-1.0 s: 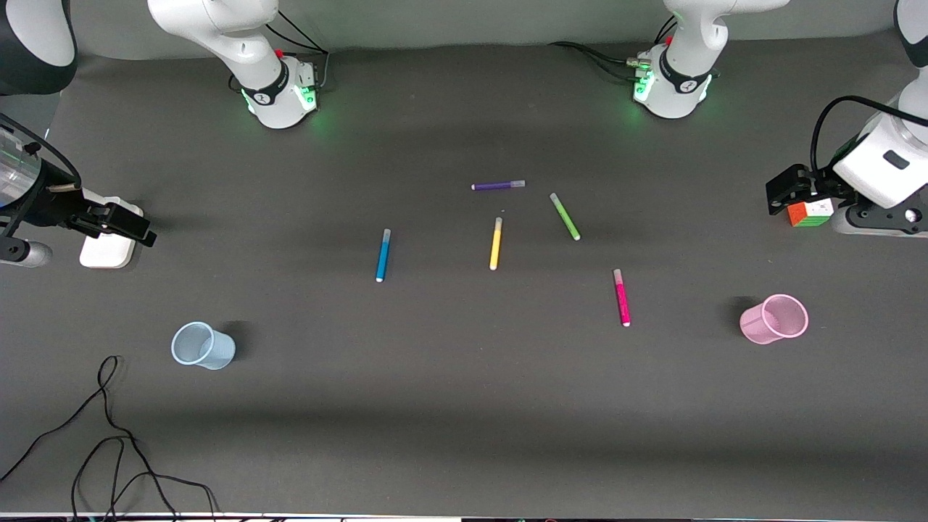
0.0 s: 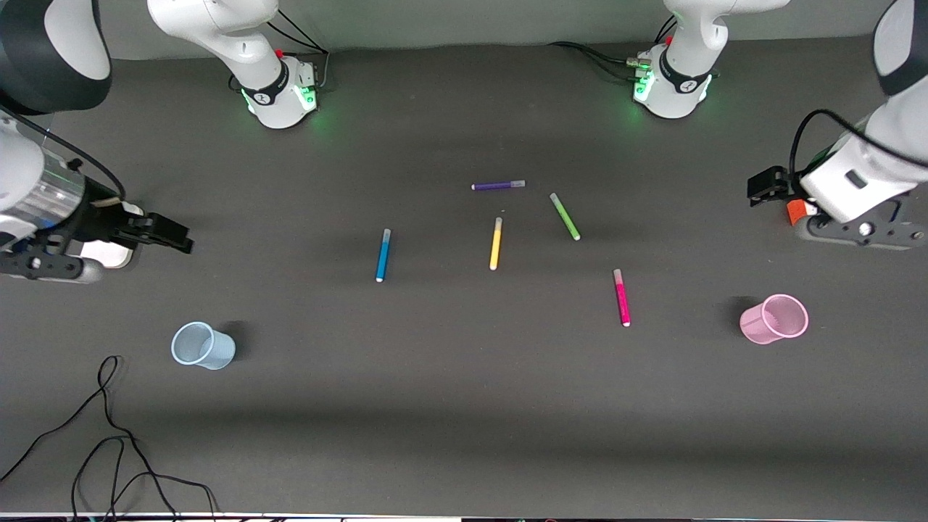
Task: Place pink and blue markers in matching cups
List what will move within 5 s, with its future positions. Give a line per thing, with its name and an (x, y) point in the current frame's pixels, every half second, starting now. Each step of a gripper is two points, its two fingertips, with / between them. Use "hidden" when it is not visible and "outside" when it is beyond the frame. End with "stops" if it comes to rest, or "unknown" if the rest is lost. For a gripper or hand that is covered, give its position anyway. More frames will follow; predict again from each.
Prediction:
blue marker: (383, 255) (383, 255) (383, 255) (383, 255) (383, 255) (383, 258) (326, 290) (233, 339) (168, 382) (166, 366) (181, 357)
pink marker: (622, 297) (622, 297) (622, 297) (622, 297) hidden (621, 297) (617, 297) (612, 297) (610, 297) (612, 297) (642, 295)
robot's left gripper: (754, 202)/(816, 208) (726, 211)/(780, 218) (690, 244)/(738, 250) (632, 263)/(675, 265) (607, 281)/(645, 284) (599, 295)/(636, 297) (597, 303)/(619, 304) (607, 305)/(611, 306) (604, 305)/(616, 306) (606, 306)/(613, 306) (616, 308)/(623, 309)
robot's right gripper: (138, 244)/(188, 248) (236, 273)/(281, 274) (339, 275)/(377, 272) (355, 278)/(390, 275) (374, 269)/(395, 267) (380, 267)/(386, 266) (362, 291)/(369, 291) (216, 349)/(225, 352) (157, 384)/(165, 388) (152, 368)/(160, 372) (166, 360)/(175, 365)

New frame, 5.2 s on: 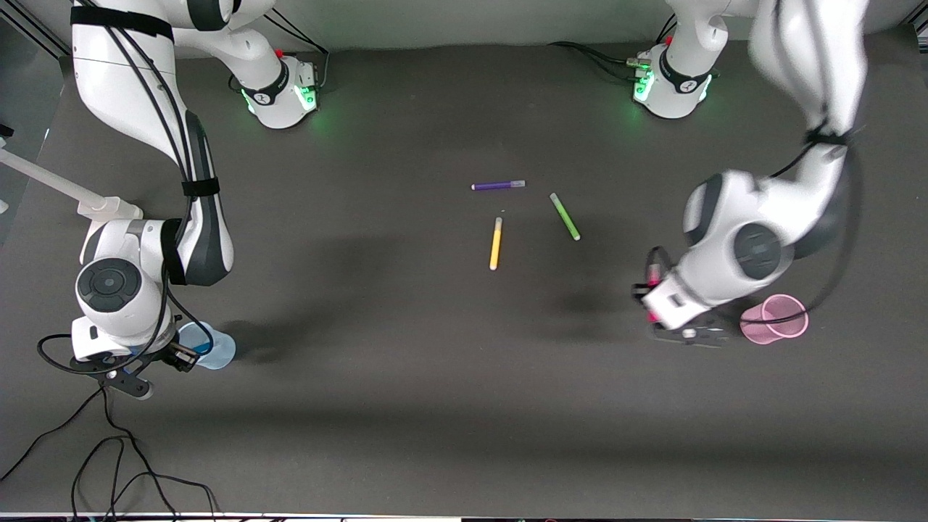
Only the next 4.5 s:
pink marker: (652, 294) (775, 310) (784, 315) (775, 319) stops
robot's left gripper: (649, 305)/(658, 306) (777, 306)/(787, 310) (785, 328)/(792, 335) (769, 326)/(774, 333) (761, 324)/(766, 331) (762, 325)/(772, 336) (765, 324)/(780, 343) (792, 304)/(817, 328) (783, 264)/(833, 288) (749, 233)/(808, 244)
robot's right gripper: (160, 357)/(180, 366) (136, 346)/(178, 367) (125, 334)/(172, 352) (118, 293)/(167, 303) (87, 236)/(133, 237) (79, 224)/(126, 227) (79, 215)/(126, 221) (77, 206)/(123, 212) (86, 206)/(136, 213) (96, 212)/(146, 219)

